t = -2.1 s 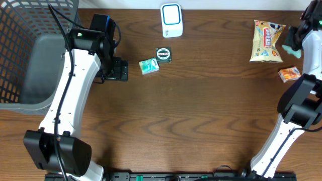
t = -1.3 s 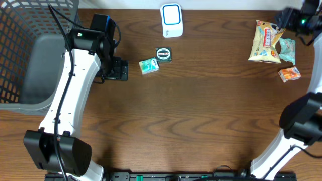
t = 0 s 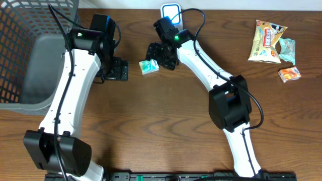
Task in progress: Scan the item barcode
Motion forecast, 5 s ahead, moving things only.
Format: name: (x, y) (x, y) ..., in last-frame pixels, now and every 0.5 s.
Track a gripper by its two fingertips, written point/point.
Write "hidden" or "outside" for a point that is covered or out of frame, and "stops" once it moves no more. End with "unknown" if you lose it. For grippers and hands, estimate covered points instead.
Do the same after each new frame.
green tissue pack: (149, 66) (149, 66) (155, 69) (163, 73) (171, 77) (176, 81) (179, 85) (183, 90) (183, 91) (186, 83) (192, 70)
robot's right gripper: (147, 58)/(162, 65) (144, 59)/(157, 66) (146, 66)/(155, 71) (158, 78)/(158, 78) (171, 75)/(171, 75) (187, 91)/(191, 89) (183, 87)/(194, 83) (180, 87)/(190, 84) (183, 88)/(183, 88) (185, 82)/(185, 82) (196, 63)/(196, 63)

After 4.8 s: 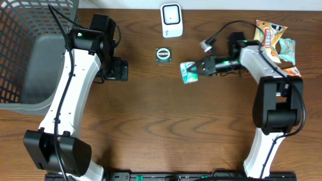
green tissue pack: (189, 72) (196, 67) (198, 62) (197, 62) (196, 62) (192, 64) (190, 65) (187, 69) (189, 72) (182, 74) (177, 73)
robot's right gripper: (189, 69)/(189, 69) (196, 64)/(196, 64) (199, 57)/(199, 57) (196, 59)/(196, 59) (196, 59)/(196, 59) (191, 62)/(191, 62) (190, 62)/(190, 62) (187, 66)/(187, 66) (187, 71)/(187, 71) (182, 70)/(182, 70) (173, 73)/(173, 73)

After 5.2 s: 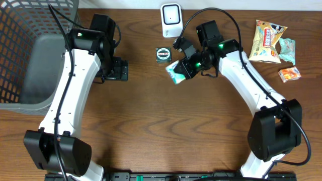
green tissue pack: (176, 72) (177, 43) hidden hidden hidden hidden hidden (286, 47) stops
robot's right gripper: (177, 69)/(177, 69) (179, 39)/(179, 39) (175, 6)/(175, 6) (174, 3)/(174, 3) (173, 12)/(173, 12) (176, 10)/(176, 10) (260, 9)/(260, 9) (294, 39)/(294, 39) (280, 41)/(298, 43) (254, 13)/(266, 14) (176, 32)/(194, 31)

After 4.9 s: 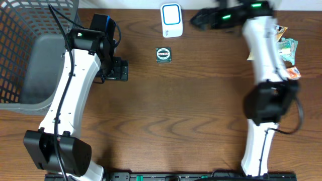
dark green box with round label: (164, 55) (164, 55) hidden hidden (181, 69) (190, 74) (190, 74) (190, 74) (190, 74) (190, 75) (190, 77)
robot's right gripper: (190, 22)/(205, 22) (155, 50)/(171, 48) (157, 58)/(173, 56) (164, 62)/(174, 60) (178, 74)/(188, 69) (187, 73)/(204, 62) (164, 76)/(184, 71) (179, 62)/(198, 71) (183, 65)/(199, 75) (182, 74)/(196, 83) (183, 77)/(200, 73)

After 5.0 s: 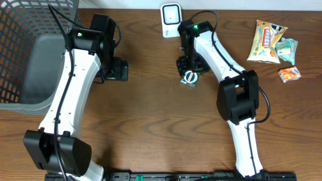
dark green box with round label: (190, 77) (190, 77) (190, 78) (190, 78) (190, 78) (191, 78) (191, 79) (201, 79) (200, 77) stops
robot's right gripper: (183, 77)/(200, 73) (180, 76)/(199, 75) (183, 78)/(200, 83) (183, 81)/(197, 79) (183, 76)/(199, 67) (172, 80)/(174, 80) (183, 85)/(183, 85) (210, 84)/(210, 84) (193, 72)/(210, 74) (191, 73)/(206, 80) (190, 77)/(205, 84)

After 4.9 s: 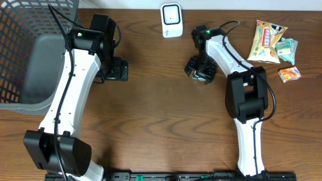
dark green box with round label: (200, 74) (203, 76) (203, 76) (203, 76) (197, 82) (178, 79) (172, 65) (172, 65) (172, 72) hidden hidden
robot's right gripper: (190, 76)/(205, 83) (195, 76)/(214, 79) (194, 71)/(212, 75) (197, 76)/(210, 79) (191, 81)/(202, 84) (173, 73)/(180, 81) (169, 59)/(171, 70) (169, 58)/(171, 70) (164, 75)/(174, 79) (172, 36)/(184, 37) (163, 2)/(175, 2)

